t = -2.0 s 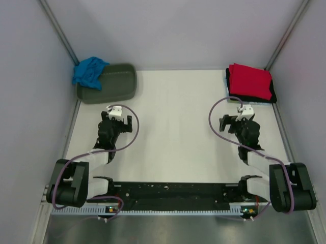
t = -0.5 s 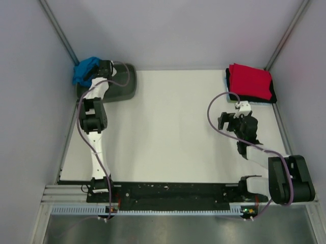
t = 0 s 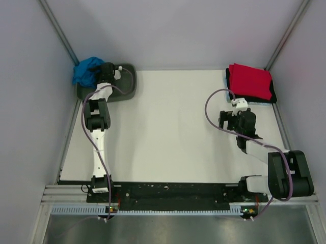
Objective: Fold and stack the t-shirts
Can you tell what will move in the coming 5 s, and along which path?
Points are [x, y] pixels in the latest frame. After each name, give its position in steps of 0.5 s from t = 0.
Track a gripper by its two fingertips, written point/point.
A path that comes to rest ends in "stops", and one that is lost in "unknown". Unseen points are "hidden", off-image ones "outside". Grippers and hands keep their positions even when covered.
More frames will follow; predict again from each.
blue t-shirt: [89, 72] [89, 72] [88, 71] [89, 72] [107, 82] [155, 106] [168, 129] [168, 131] [168, 130] [168, 130] [165, 128]
dark green plastic tray: [107, 83] [107, 83] [106, 85] [111, 90] [113, 92] [113, 92] [112, 92] [111, 90] [106, 82] [103, 82] [102, 82]
robot's left gripper: [88, 71]/[93, 83] [91, 82]/[91, 82] [85, 72]/[85, 72] [91, 54]/[91, 54] [98, 24]/[98, 24] [161, 59]/[161, 59] [156, 102]/[164, 115] [128, 115]/[128, 115] [91, 105]/[91, 105] [96, 109]/[102, 113] [106, 117]/[116, 122]
robot's right gripper: [219, 119]/[236, 117] [220, 121]/[237, 118] [221, 117]/[238, 115] [215, 111]/[232, 107] [199, 107]/[215, 99] [180, 107]/[192, 93] [184, 116]/[197, 108] [189, 122]/[204, 117] [190, 124]/[205, 119] [183, 147]/[197, 136] [185, 151]/[185, 151]

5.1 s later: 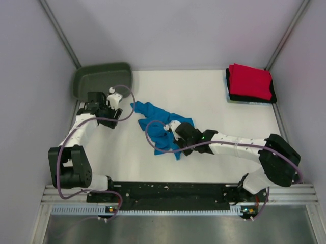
blue t-shirt: [165, 128] [148, 139] [159, 149] [171, 151] [171, 149] [171, 145] [171, 141] [187, 93] [195, 113] [195, 130] [190, 119]
robot's left gripper: [107, 119]/[117, 124] [102, 120]/[114, 126] [108, 109]/[119, 116] [148, 152]/[148, 164] [140, 143]/[144, 153] [141, 133]/[144, 141] [143, 136]/[143, 136] [135, 81]/[135, 81] [124, 93]/[124, 93] [135, 104]/[135, 104] [134, 85]/[145, 98]
robot's right gripper: [181, 150]/[181, 149] [135, 114]/[135, 113] [194, 116]/[194, 116] [216, 124]/[216, 124] [217, 126]/[218, 127] [218, 125]/[219, 126] [218, 122]/[218, 122] [227, 74]/[227, 74] [260, 83]/[260, 83] [237, 66]/[237, 66] [213, 87]/[229, 89]

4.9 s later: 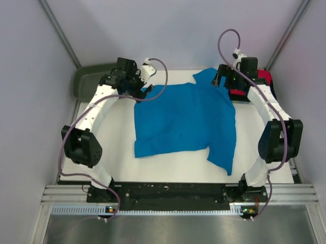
blue t-shirt: [190, 119] [190, 120] [190, 120] [187, 118] [178, 115] [177, 118] [177, 118] [179, 115] [185, 108] [183, 126] [198, 139]
robot's left gripper: [134, 85]/[145, 97] [141, 136]/[143, 151] [138, 150]/[139, 164] [137, 151]/[137, 151] [128, 144]/[128, 144] [128, 143]/[128, 143] [127, 141]/[127, 141] [124, 133]/[124, 133] [108, 89]/[108, 89] [94, 90]/[94, 90] [94, 89]/[94, 89]
robot's right gripper: [211, 83]/[226, 85] [221, 118]/[238, 122] [221, 139]/[236, 146] [223, 142]/[223, 142] [181, 145]/[188, 140] [202, 140]/[213, 137] [200, 161]/[210, 160] [206, 152]/[207, 152] [248, 97]/[248, 97] [285, 94]/[285, 94] [296, 85]/[297, 85]

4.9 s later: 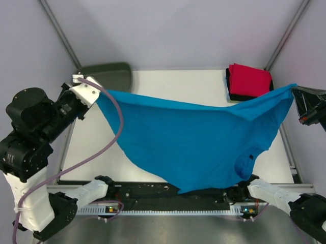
blue t-shirt: [196, 140] [211, 137] [196, 143] [183, 142] [183, 129] [182, 126] [185, 126] [184, 124] stops
robot's left gripper: [93, 87]/[93, 87] [89, 116]/[89, 116] [99, 108]/[99, 108] [128, 100]/[128, 100] [134, 92]/[134, 92] [134, 86]/[134, 86] [145, 83]/[145, 83] [130, 87]/[130, 87] [131, 81]/[141, 89] [145, 90]/[151, 102] [124, 142]/[125, 155]
robot's right gripper: [295, 85]/[295, 84] [311, 98]/[311, 97] [300, 73]/[301, 73] [224, 73]/[225, 72] [217, 74]/[217, 74] [214, 69]/[214, 69] [215, 70]/[216, 70] [215, 70]/[215, 70] [208, 67]/[222, 68] [220, 86]/[239, 88] [219, 149]/[235, 152]

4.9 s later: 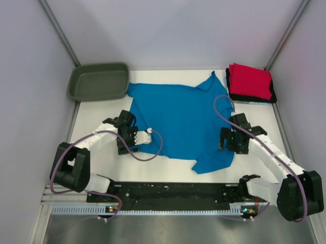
blue t-shirt: [183, 123] [183, 123] [177, 125] [174, 129] [171, 128] [171, 128] [171, 127] [174, 126] [176, 128] [175, 127] [175, 124]
robot's left gripper: [125, 140]/[126, 153] [126, 141]/[126, 141] [115, 151]/[115, 151] [112, 154]/[112, 154] [114, 150]/[114, 150] [114, 149]/[114, 149] [114, 149]/[114, 149] [114, 151]/[114, 151] [116, 154]/[116, 154] [116, 146]/[116, 146] [118, 140]/[118, 140]
robot's right gripper: [220, 149]/[236, 152] [214, 155]/[231, 161] [216, 163]/[226, 168] [220, 151]/[220, 151] [193, 129]/[198, 129] [206, 139]/[215, 140] [212, 152]/[212, 152] [218, 152]/[218, 152] [226, 167]/[226, 167] [223, 152]/[223, 152] [215, 129]/[215, 129]

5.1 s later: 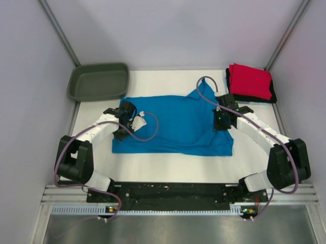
blue t-shirt: [175, 124] [175, 122] [175, 121] [175, 121] [175, 121] [175, 121] [175, 121] [173, 129] [169, 138] stops
robot's left gripper: [118, 139]/[118, 139] [120, 138]/[120, 138] [118, 138]/[118, 138] [111, 131]/[114, 134] [110, 128]/[114, 133] [115, 147]/[118, 155] [117, 148]/[117, 148] [110, 151]/[110, 151] [101, 156]/[102, 160] [129, 116]/[130, 119] [196, 148]/[194, 157]
robot's right gripper: [215, 129]/[215, 129] [214, 119]/[215, 119] [216, 119]/[216, 119] [210, 115]/[213, 115] [224, 113]/[235, 115] [227, 144]/[235, 148] [232, 151]/[233, 151] [233, 155]/[233, 155] [228, 172]/[233, 176] [221, 138]/[221, 138] [216, 161]/[216, 161]

